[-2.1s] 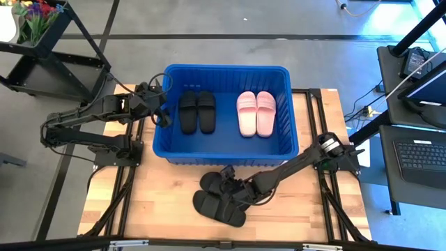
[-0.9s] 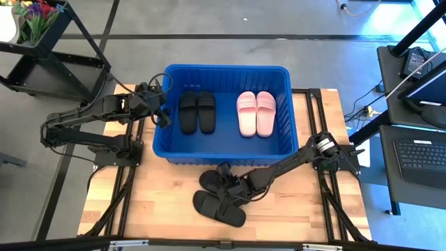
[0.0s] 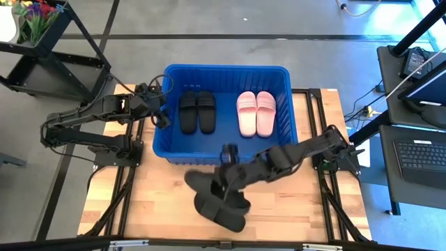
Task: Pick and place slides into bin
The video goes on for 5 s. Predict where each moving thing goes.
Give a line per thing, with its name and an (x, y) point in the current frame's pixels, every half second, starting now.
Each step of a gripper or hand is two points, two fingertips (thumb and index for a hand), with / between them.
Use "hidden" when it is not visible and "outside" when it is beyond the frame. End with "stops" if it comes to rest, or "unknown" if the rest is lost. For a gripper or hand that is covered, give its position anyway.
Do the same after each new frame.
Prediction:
black slide sandal: (217, 192) (207, 130) (205, 113) (208, 125) (208, 130) stops
right gripper: (214, 190)/(216, 185) (203, 131)/(206, 126) (200, 113)/(203, 109) (204, 124)/(205, 120) (205, 130)/(206, 125) (205, 131)/(207, 124) (205, 132)/(207, 122) (204, 133)/(207, 119) (204, 131)/(207, 114) (211, 130)/(213, 109) (222, 170)/(223, 150)

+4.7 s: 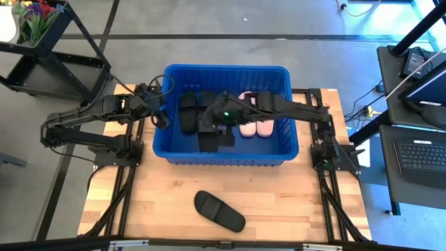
black slide sandal: (220, 211) (220, 211) (220, 211) (220, 211) (220, 211) (219, 210) (215, 205) (209, 182) (206, 131) (204, 109) (201, 86)
left gripper: (164, 128)/(170, 121) (164, 128)/(170, 121) (164, 128)/(170, 121) (164, 127)/(171, 119) (164, 127)/(171, 119) (164, 127)/(171, 119) (164, 126)/(170, 116) (159, 116)/(163, 102) (160, 104)/(156, 92) (177, 115)/(172, 101) (194, 125)/(187, 110)
right gripper: (214, 130)/(215, 107) (228, 197)/(228, 178) (223, 213)/(220, 197) (220, 213)/(222, 197) (218, 210)/(221, 200) (217, 207)/(218, 202) (214, 204)/(214, 199) (208, 184)/(209, 178) (205, 134)/(206, 128) (202, 112)/(204, 107) (199, 90)/(201, 86)

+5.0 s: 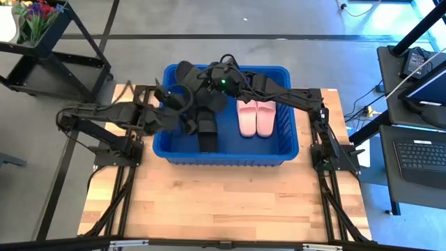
black slide sandal: (201, 86) (197, 91) (193, 96) (190, 101) (190, 104) (188, 102) (185, 111) (184, 119) (184, 126) (185, 129) (185, 130)
left gripper: (194, 125)/(187, 110) (194, 124)/(187, 109) (194, 122)/(187, 108) (194, 119)/(187, 107) (191, 114)/(188, 108) (190, 107)/(188, 103) (187, 114)/(185, 110) (185, 121)/(184, 116) (184, 126)/(183, 121) stops
right gripper: (199, 90)/(201, 86) (196, 93)/(199, 88) (194, 95)/(196, 91) (192, 99)/(194, 93) (192, 105)/(194, 96) (199, 114)/(198, 96) (214, 110)/(213, 92) (216, 108)/(216, 90) (215, 107)/(216, 89) (219, 103)/(221, 85) (220, 102)/(222, 84)

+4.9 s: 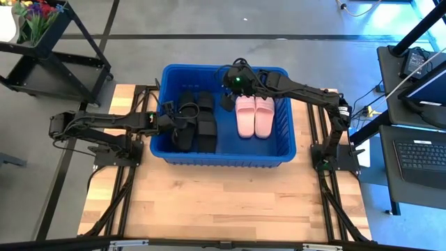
left gripper: (184, 128)/(184, 121) (183, 132)/(185, 119) (181, 135)/(185, 117) (183, 124)/(190, 108) (180, 103)/(185, 90) (166, 77)/(162, 68) (157, 81)/(150, 76) (156, 93)/(149, 88) (153, 96)/(147, 90) stops
right gripper: (220, 102)/(222, 84) (221, 103)/(222, 84) (222, 104)/(223, 85) (227, 108)/(226, 89) (235, 107)/(233, 87) (255, 94)/(256, 75) (291, 86)/(301, 76) (307, 94)/(319, 87) (309, 99)/(320, 92) (300, 100)/(311, 93) (296, 101)/(308, 94)

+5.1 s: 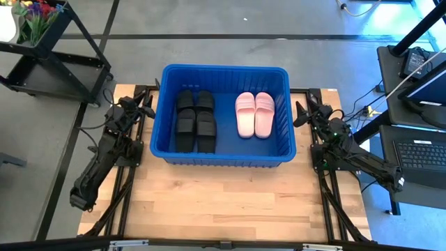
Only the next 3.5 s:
human hand: outside outside outside outside outside (403, 220)/(408, 214) (400, 211)/(406, 205) (397, 196)/(402, 191)

